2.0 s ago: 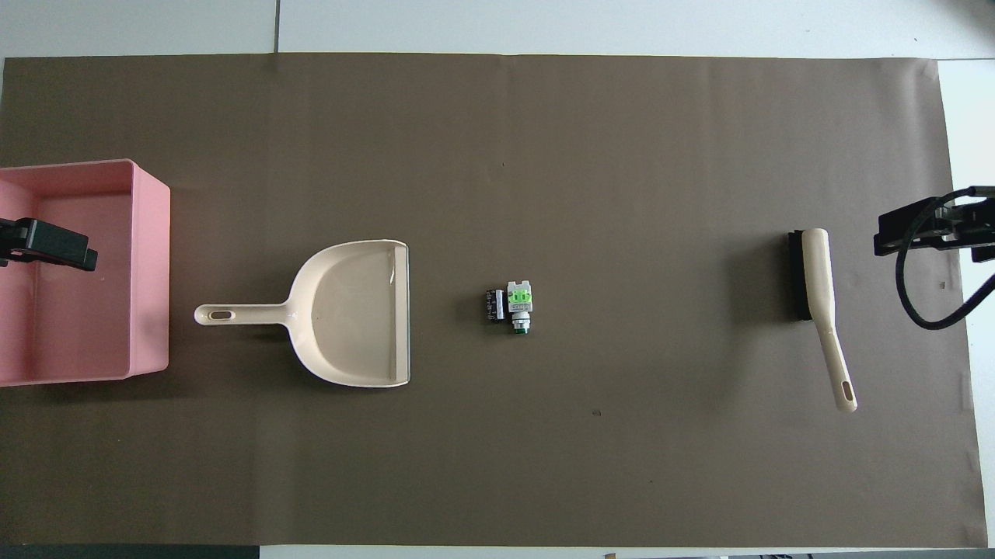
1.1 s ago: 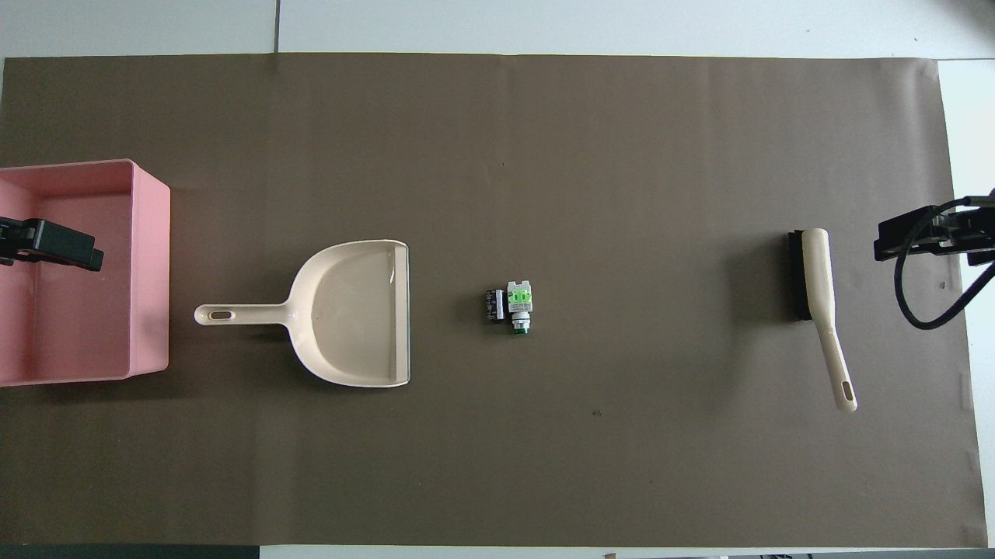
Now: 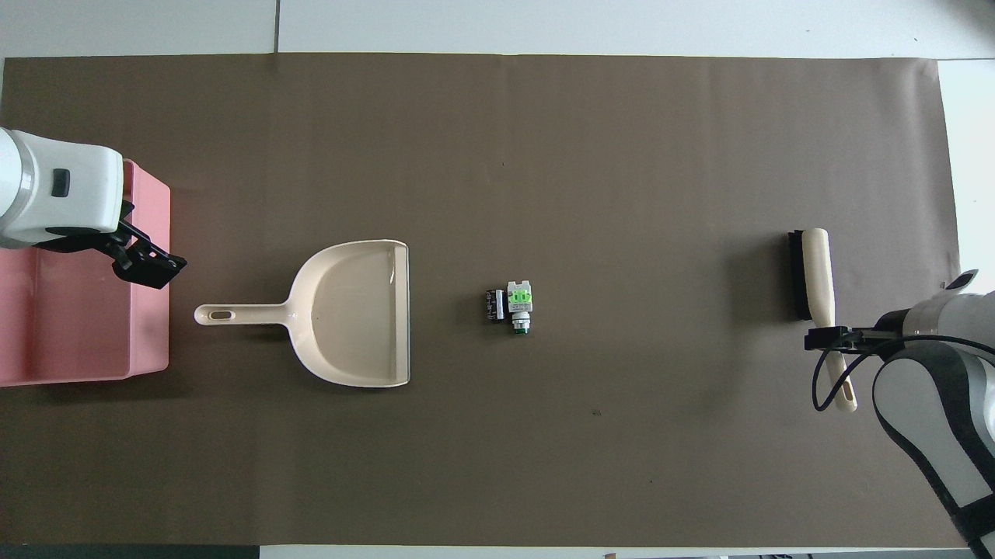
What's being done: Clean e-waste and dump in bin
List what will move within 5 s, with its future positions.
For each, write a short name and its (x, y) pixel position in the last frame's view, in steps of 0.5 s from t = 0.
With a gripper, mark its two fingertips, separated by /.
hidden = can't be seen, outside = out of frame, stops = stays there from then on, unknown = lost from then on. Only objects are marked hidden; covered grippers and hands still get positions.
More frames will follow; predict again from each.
beige dustpan: (326, 314) (326, 314) (326, 314) (326, 314) (326, 314) (328, 308) (335, 305) (375, 312) (387, 312) (392, 306) (374, 298)
beige hand brush with black bristles: (821, 309) (821, 309) (821, 309) (825, 306) (764, 280) (665, 297) (588, 324) (543, 342) (456, 358) (431, 362) (532, 342)
small electrical push-button switch: (519, 306) (519, 306) (519, 306) (519, 306) (519, 306) (519, 306) (519, 306) (516, 307) (431, 322) (412, 318) (396, 308)
small black capacitor: (494, 306) (494, 306) (494, 306) (494, 306) (494, 306) (494, 306) (494, 306) (491, 306) (412, 315) hidden (365, 299)
robot's left gripper: (172, 263)/(123, 211) (193, 285)/(178, 222) (245, 313)/(240, 257) (256, 335)/(252, 282) (257, 337)/(254, 290) (256, 324)/(255, 305) (263, 312)/(264, 291) (309, 308)/(312, 288) (316, 313)/(318, 293) (323, 307)/(324, 288) (308, 298)/(310, 279)
robot's right gripper: (864, 346)/(808, 342) (856, 349)/(803, 348) (849, 349)/(809, 349) (835, 349)/(820, 348) (782, 318)/(765, 317) (669, 338)/(652, 338) (594, 370)/(578, 370) (553, 384)/(538, 385) (464, 398)/(449, 398) (437, 404)/(421, 404) (524, 397)/(506, 396)

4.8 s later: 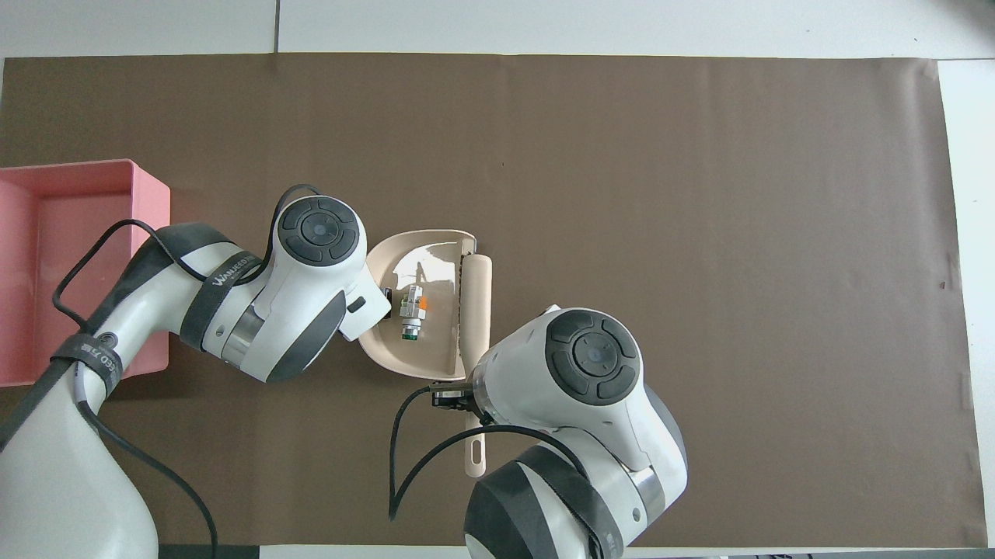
beige dustpan: (392, 301) (332, 289) (174, 263) (35, 258) (4, 260) (6, 264) (5, 271) (2, 276) hidden (20, 279) (125, 282)
beige hand brush with black bristles: (474, 356) (655, 313) (804, 306) (821, 311) (813, 316) (810, 318) stops
small electrical push-button switch: (414, 312) (354, 298) (199, 276) (58, 275) (20, 277) (88, 290) (127, 299) (127, 300) (127, 300) (127, 300) hidden
small black capacitor: (384, 304) (320, 288) (163, 269) (31, 272) hidden hidden (107, 293) (102, 294) (114, 292) (114, 292) hidden
robot's left gripper: (320, 304)/(323, 285) (258, 289)/(261, 268) (67, 272)/(70, 249) outside outside outside outside outside outside outside (0, 281)/(3, 256)
robot's right gripper: (482, 402)/(465, 402) (664, 361)/(645, 360) (839, 359)/(823, 360) (835, 357)/(820, 357) (827, 358)/(812, 359) (821, 362)/(806, 363) (822, 363)/(806, 364) (846, 353)/(800, 356) (932, 275)/(860, 278) outside/(940, 245) outside/(928, 242)

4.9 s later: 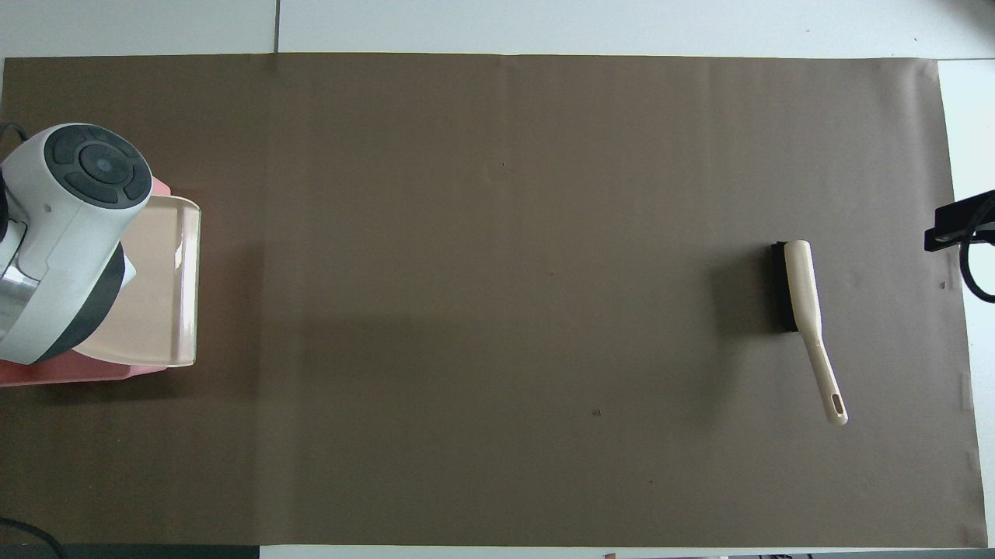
beige dustpan: (106, 279) (210, 295) (291, 309) (315, 312) (323, 309) (309, 304) stops
robot's left gripper: outside (140, 283)/(146, 261) (211, 301)/(217, 282) (256, 305)/(262, 287) (237, 304)/(242, 284) (233, 308)/(236, 288) (238, 317)/(240, 296) (212, 316)/(207, 264) (133, 316)/(85, 266) (112, 282)/(39, 265) (75, 253)/outside

